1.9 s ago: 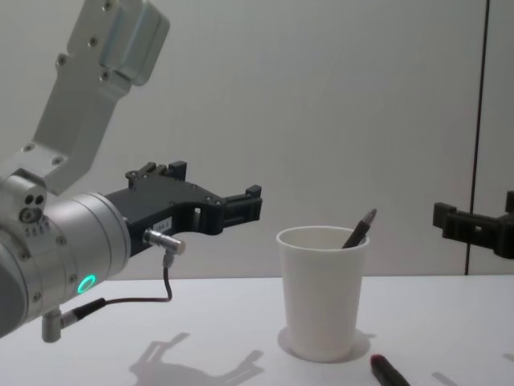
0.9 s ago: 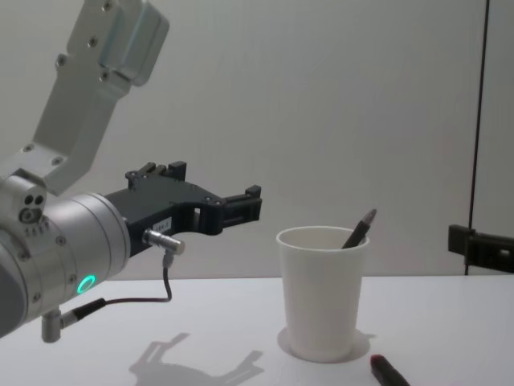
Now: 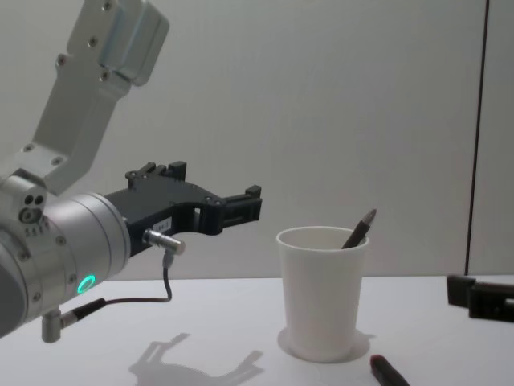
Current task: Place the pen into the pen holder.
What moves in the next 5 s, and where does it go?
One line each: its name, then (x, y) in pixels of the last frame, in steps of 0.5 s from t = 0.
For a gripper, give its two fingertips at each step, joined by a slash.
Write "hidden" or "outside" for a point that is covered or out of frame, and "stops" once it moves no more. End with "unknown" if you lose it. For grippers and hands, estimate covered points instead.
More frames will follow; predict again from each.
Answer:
right gripper: (454, 290)/(512, 270) (441, 323)/(509, 303) (424, 350)/(499, 331) (404, 363)/(483, 347) (396, 370)/(475, 355) (394, 380)/(473, 368) (385, 384)/(463, 380) (374, 384)/(451, 380) (370, 384)/(447, 384) (368, 384)/(443, 384) (367, 384)/(440, 384)

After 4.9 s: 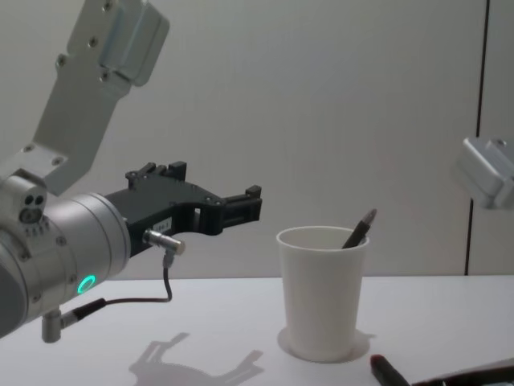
black marker with red ends: (408, 384) (408, 384) (412, 384) (416, 382) (423, 351) (426, 265) (439, 153) (445, 118) (418, 129) (387, 135) (357, 145)
right gripper: (365, 384)/(441, 384) (373, 384)/(434, 384) (390, 384)/(429, 384) (404, 380)/(425, 379) (404, 339)/(425, 332) (402, 244)/(423, 239) (418, 131)/(439, 128) (428, 97)/(451, 94) (399, 112)/(422, 106) (370, 122)/(392, 114) (342, 133)/(363, 126)

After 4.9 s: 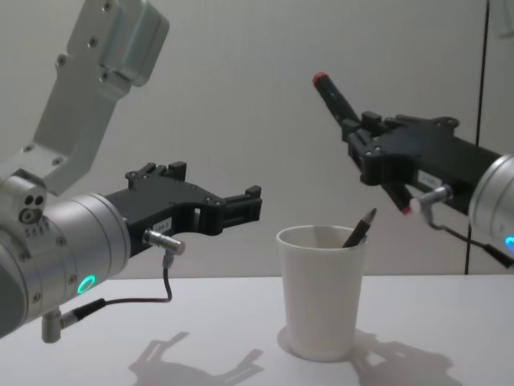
black marker with red ends: (363, 143) (334, 154) (316, 167) (307, 172) (305, 170) (301, 217) (329, 257) (336, 264) stops
right gripper: (349, 132)/(369, 125) (320, 145)/(340, 138) (302, 160)/(321, 152) (294, 165)/(312, 157) (291, 164)/(310, 156) (286, 164)/(311, 153) (273, 168)/(321, 147) (266, 166)/(332, 139) (288, 133)/(360, 112) (323, 116)/(397, 98) (372, 142)/(446, 128)

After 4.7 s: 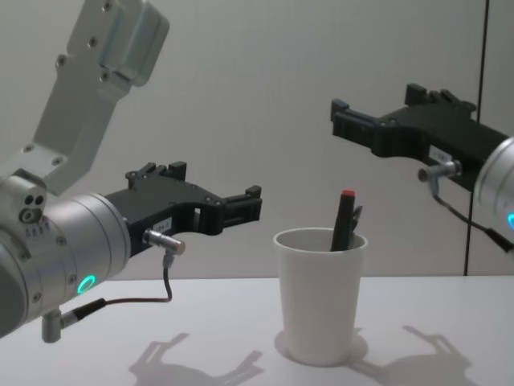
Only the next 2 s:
right gripper: (337, 111)/(412, 95) (395, 163)/(469, 150) (434, 202)/(505, 190) (444, 213)/(512, 202) (443, 213)/(512, 202)

